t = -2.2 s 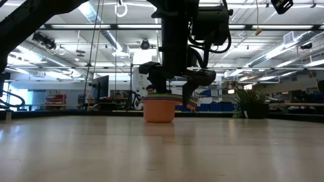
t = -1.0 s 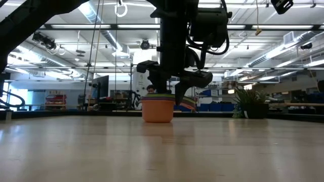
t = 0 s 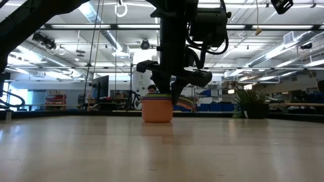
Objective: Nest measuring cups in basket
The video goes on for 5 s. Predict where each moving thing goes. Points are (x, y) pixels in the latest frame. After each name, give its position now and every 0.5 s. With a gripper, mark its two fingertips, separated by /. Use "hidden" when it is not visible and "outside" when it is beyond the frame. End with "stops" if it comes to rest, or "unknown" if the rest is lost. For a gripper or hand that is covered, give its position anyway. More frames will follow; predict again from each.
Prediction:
robot's left gripper: (167, 104)/(174, 106) (167, 104)/(174, 106) (167, 102)/(174, 104) (168, 102)/(173, 104) (167, 102)/(173, 103) (168, 97)/(174, 99) (166, 97)/(175, 99) (164, 95)/(173, 96) (175, 77)/(185, 77) (202, 66)/(212, 63) (209, 77)/(219, 75)

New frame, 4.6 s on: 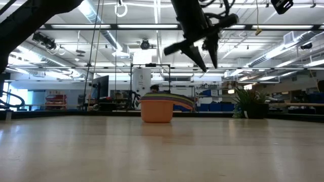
robot's left gripper: (206, 71)/(216, 67) (206, 77)/(216, 75) (187, 78)/(198, 77) (171, 79)/(190, 79) (170, 83)/(187, 85) (163, 88)/(179, 92) (166, 93)/(182, 98) (167, 100)/(183, 105) (164, 102)/(180, 106) (162, 103)/(179, 107) (158, 102)/(174, 108)

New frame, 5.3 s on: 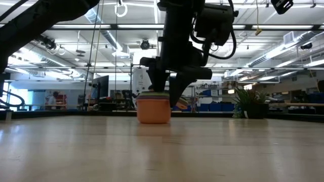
robot's left gripper: (159, 102)/(172, 108) (159, 85)/(173, 89) (162, 88)/(180, 90) (160, 96)/(179, 99) (160, 101)/(179, 104) (159, 102)/(177, 105) (159, 102)/(174, 105) (161, 102)/(173, 105) (155, 100)/(166, 103) (146, 94)/(170, 100) (145, 90)/(173, 97)

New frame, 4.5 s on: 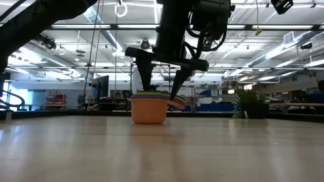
robot's left gripper: (146, 94)/(170, 100) (145, 90)/(173, 97) (153, 75)/(180, 78) (163, 65)/(189, 62) (200, 54)/(225, 41) (197, 54)/(215, 52) (180, 61)/(196, 68) (164, 88)/(190, 94) (159, 93)/(186, 101) (164, 90)/(192, 95) (161, 97)/(189, 104)

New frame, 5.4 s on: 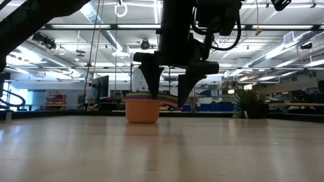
robot's left gripper: (154, 98)/(180, 108) (150, 91)/(173, 101) (148, 89)/(169, 99) (147, 91)/(169, 100) (146, 93)/(168, 103) (146, 99)/(166, 111) (147, 100)/(166, 113) (148, 97)/(167, 111) (146, 100)/(166, 113) stops

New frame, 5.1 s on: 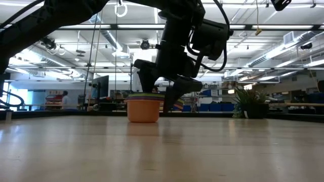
stack of colorful measuring cups: (149, 106) (150, 106) (150, 106) (150, 106) (150, 106) (150, 106) (151, 105) (154, 103) (155, 99) (156, 91) (156, 81)
robot's left gripper: (146, 101)/(164, 114) (148, 102)/(162, 111) (151, 104)/(160, 109) (152, 105)/(158, 109) (151, 105)/(158, 109) (151, 106)/(157, 110) (151, 106)/(157, 110) (156, 98)/(163, 101) (156, 98)/(161, 100) (157, 88)/(163, 90) (158, 74)/(164, 75)

